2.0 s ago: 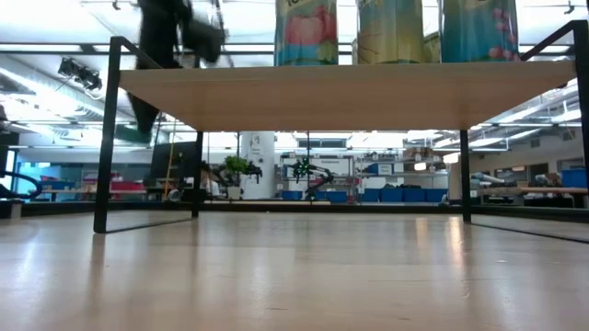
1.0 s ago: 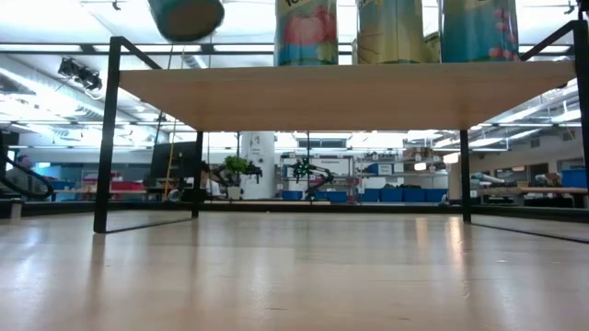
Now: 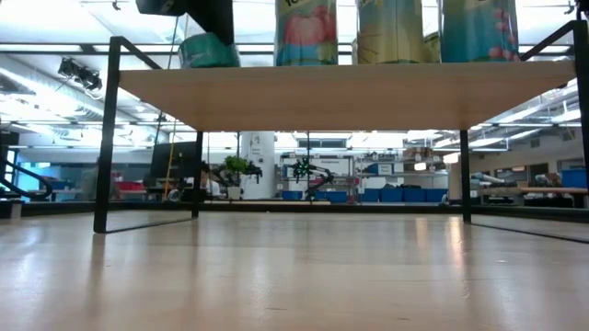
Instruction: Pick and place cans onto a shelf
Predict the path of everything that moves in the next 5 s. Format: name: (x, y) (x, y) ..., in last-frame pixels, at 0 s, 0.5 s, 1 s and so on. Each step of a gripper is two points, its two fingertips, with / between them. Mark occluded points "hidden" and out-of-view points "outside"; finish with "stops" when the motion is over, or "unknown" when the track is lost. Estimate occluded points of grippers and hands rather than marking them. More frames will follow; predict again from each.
left gripper: (228, 47)/(208, 44) (235, 25)/(221, 18) outside outside outside outside outside outside outside outside outside

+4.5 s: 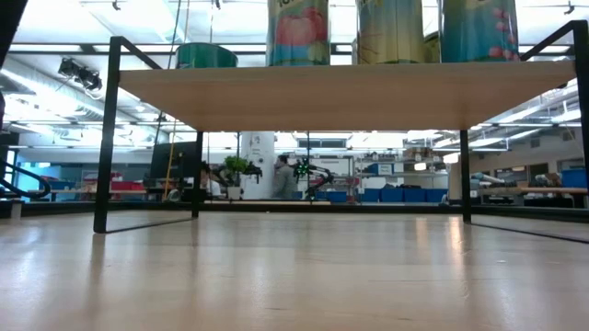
left gripper: outside outside outside outside outside outside outside outside outside (143, 27)/(136, 30) (140, 43)/(134, 47)

